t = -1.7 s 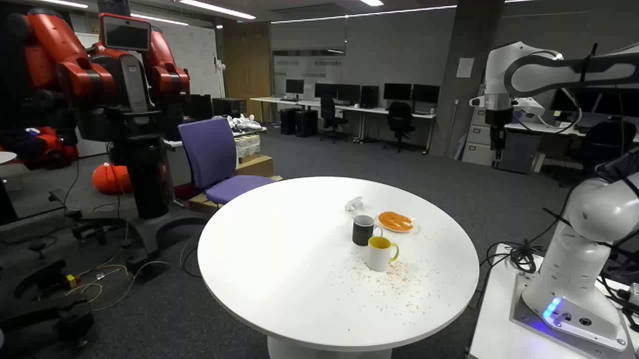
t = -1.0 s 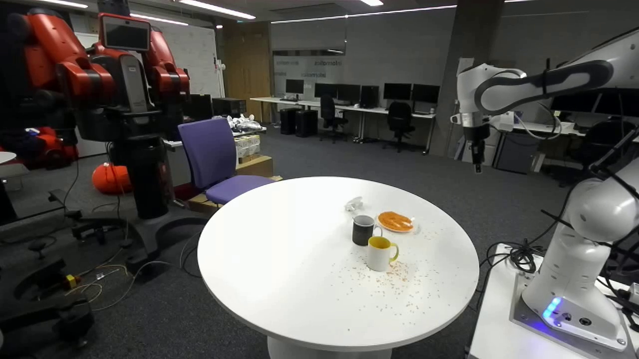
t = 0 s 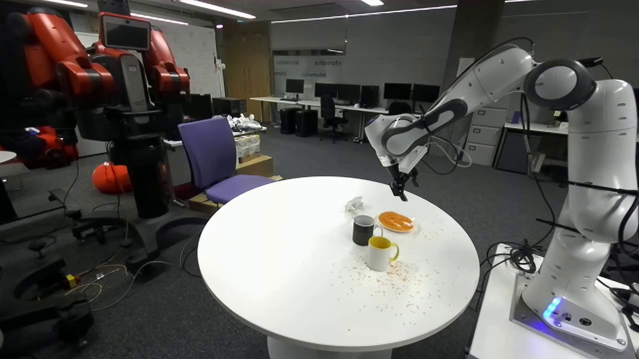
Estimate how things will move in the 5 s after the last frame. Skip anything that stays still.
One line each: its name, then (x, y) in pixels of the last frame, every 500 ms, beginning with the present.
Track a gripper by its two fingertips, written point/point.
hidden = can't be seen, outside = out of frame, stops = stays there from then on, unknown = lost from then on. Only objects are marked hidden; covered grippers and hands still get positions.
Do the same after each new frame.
gripper: (417, 186)/(406, 200) (383, 187)/(370, 198) (375, 185)/(362, 196) (375, 186)/(361, 197) (360, 203)/(343, 210) (362, 211)/(344, 219) (365, 210)/(348, 218) (366, 214)/(348, 223) (365, 212)/(348, 222) (362, 216)/(353, 221) (360, 219)/(359, 219)

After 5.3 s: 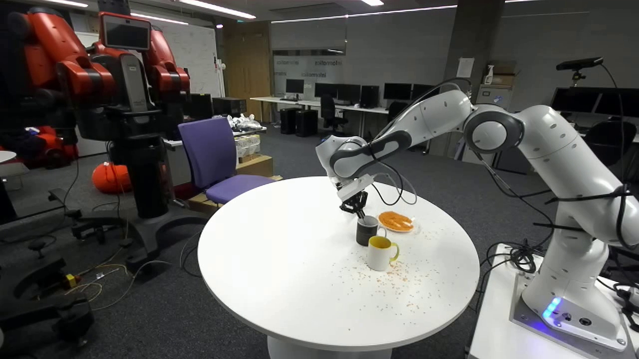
metal spoon: (365, 226) (358, 213) (341, 189) (350, 185) (388, 198) (422, 193) (433, 185) (436, 180) (433, 183) (424, 196) (420, 202)
gripper: (362, 217)/(362, 217) (355, 203)/(355, 203) (342, 180)/(341, 180) (352, 174)/(352, 174) (387, 188)/(387, 188) (415, 183)/(415, 183) (428, 177)/(428, 178) (432, 175)/(432, 175) (432, 174)/(432, 174) (422, 194)/(422, 194) (419, 196)/(419, 196)

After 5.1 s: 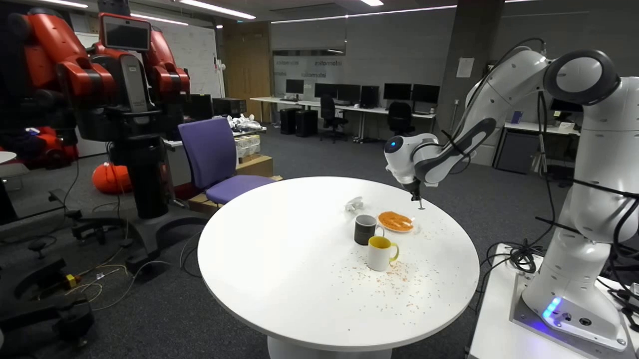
metal spoon: (419, 202) (411, 210) (402, 217) (400, 218) (398, 219) (395, 219) (393, 218) (392, 218) (392, 217) stops
gripper: (418, 198)/(418, 198) (408, 208)/(408, 209) (399, 214)/(399, 214) (396, 215)/(396, 215) (394, 214)/(394, 215) (392, 213)/(392, 214) (389, 213)/(389, 213) (388, 212)/(388, 212) stops

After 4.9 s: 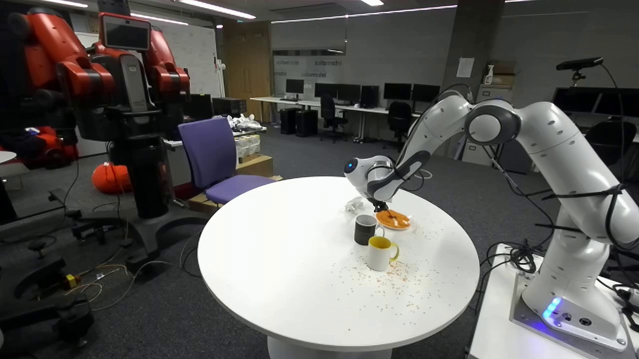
metal spoon: (390, 213) (389, 214) (388, 214) (387, 215) (387, 215) (386, 215) (386, 215) (384, 214) (382, 210) (381, 203) (381, 198)
gripper: (386, 208)/(386, 209) (384, 210)/(384, 210) (383, 211)/(382, 211) (384, 211)/(383, 212) (384, 212)/(384, 212) (382, 209)/(382, 209) (382, 208)/(382, 209) (379, 209)/(379, 209) (378, 206)/(378, 207) (378, 202)/(378, 202) (379, 197)/(378, 197)

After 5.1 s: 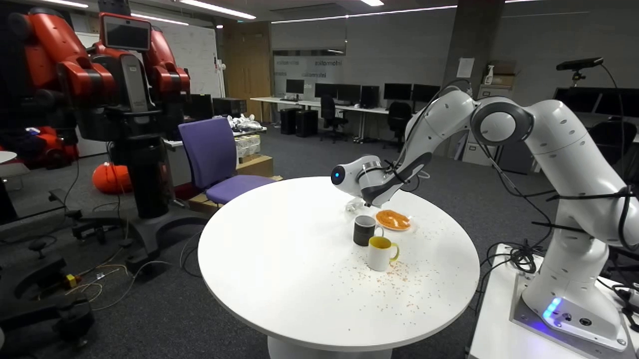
metal spoon: (381, 197) (384, 193) (383, 193) (378, 193) (372, 195) (368, 199) (364, 203) (362, 208) (362, 214) (362, 219) (362, 221)
gripper: (379, 196)/(379, 196) (382, 192)/(382, 192) (381, 192)/(381, 192) (376, 193)/(376, 193) (368, 190)/(368, 191) (361, 194)/(361, 194) (357, 199)/(357, 199) (354, 203)/(354, 203) (353, 209)/(353, 210) (355, 215)/(355, 216) (357, 217)/(357, 217)

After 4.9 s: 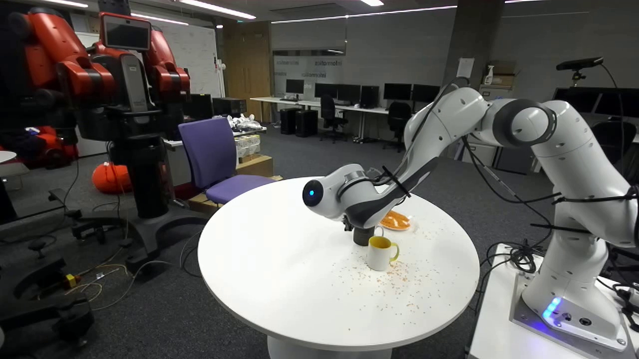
metal spoon: (362, 221) (361, 221) (360, 221) (358, 221) (355, 215) (355, 210) (358, 210) (361, 217) (359, 224) stops
gripper: (357, 217)/(357, 217) (359, 214)/(359, 214) (355, 215)/(355, 215) (354, 217)/(353, 217) (352, 209)/(352, 209) (353, 202)/(353, 203) (356, 203)/(356, 204) (360, 207)/(359, 207) (357, 214)/(356, 215) (356, 206)/(353, 217) (358, 193)/(357, 207)

